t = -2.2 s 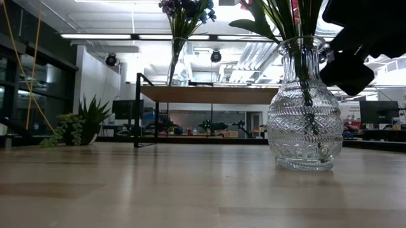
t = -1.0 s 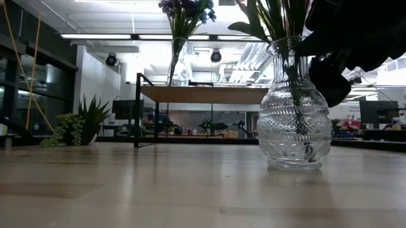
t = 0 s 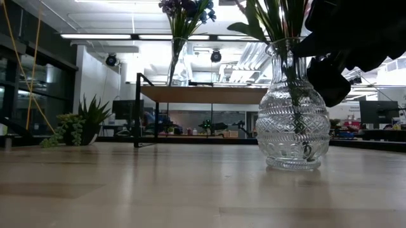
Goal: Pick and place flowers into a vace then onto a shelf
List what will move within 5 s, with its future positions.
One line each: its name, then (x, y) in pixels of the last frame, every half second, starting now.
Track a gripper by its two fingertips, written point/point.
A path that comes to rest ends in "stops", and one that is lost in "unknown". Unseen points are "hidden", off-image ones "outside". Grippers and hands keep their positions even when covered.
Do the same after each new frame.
patterned glass vase with red flowers: (292, 102) (292, 101) (284, 100) (283, 101) (279, 100) (276, 98) (276, 99) (275, 100) (273, 101) (270, 101) (268, 101)
robot's right gripper: (297, 53)/(284, 85) (297, 64)/(286, 95) (292, 59)/(280, 92) (288, 52)/(276, 86) (289, 58)/(278, 89) (285, 63)/(278, 85) (290, 67)/(281, 91) (292, 65)/(280, 96) (279, 66)/(270, 96) (280, 65)/(271, 96) (284, 65)/(272, 96)

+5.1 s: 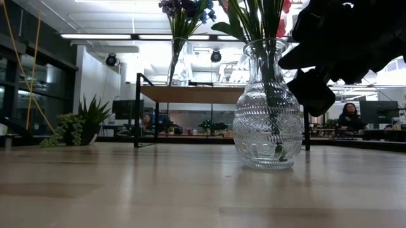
patterned glass vase with red flowers: (267, 101) (267, 101) (267, 101) (265, 101) (265, 101) (265, 101) (264, 101) (262, 101) (262, 101) (260, 101) (256, 98)
robot's right gripper: (284, 65)/(272, 95) (283, 64)/(271, 94) (279, 51)/(265, 87) (274, 53)/(261, 86) (277, 50)/(265, 91) (273, 54)/(263, 90) (279, 56)/(265, 91) (265, 61)/(254, 91) (260, 72)/(252, 100) (252, 66)/(245, 96) (248, 70)/(244, 89)

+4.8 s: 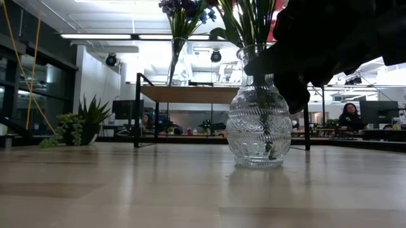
patterned glass vase with red flowers: (259, 101) (253, 92) (245, 55) (277, 28) (283, 29) (266, 45) (258, 56) (260, 60) stops
robot's right gripper: (250, 70)/(245, 95) (245, 66)/(242, 81) (230, 19)/(228, 36) (265, 4)/(266, 15) (277, 14)/(281, 19) (256, 40)/(260, 44) (250, 55)/(255, 57) (253, 60)/(258, 62) (251, 62)/(257, 66) (252, 65)/(259, 68) (257, 55)/(264, 59)

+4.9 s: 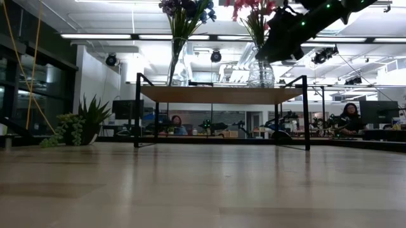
robot's right gripper: (256, 58)/(263, 62) (265, 51)/(272, 55) (287, 31)/(293, 39) outside/(303, 12) outside outside/(344, 4) outside/(366, 0) outside/(334, 19) (335, 8)/(323, 30) (327, 20)/(315, 40) (325, 25)/(314, 44)

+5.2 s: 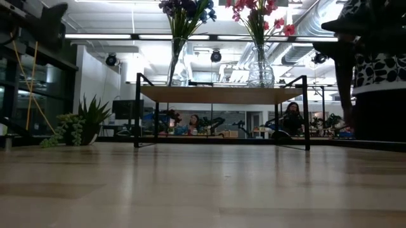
robot's left gripper: (70, 1)/outside (82, 15)/outside (102, 24)/outside (107, 28)/outside (109, 34)/(78, 7) (108, 54)/(80, 27) stops
robot's right gripper: (322, 27)/(313, 44) (316, 34)/(311, 48) (307, 42)/(306, 53) (312, 38)/(308, 50) (312, 40)/(307, 52) stops

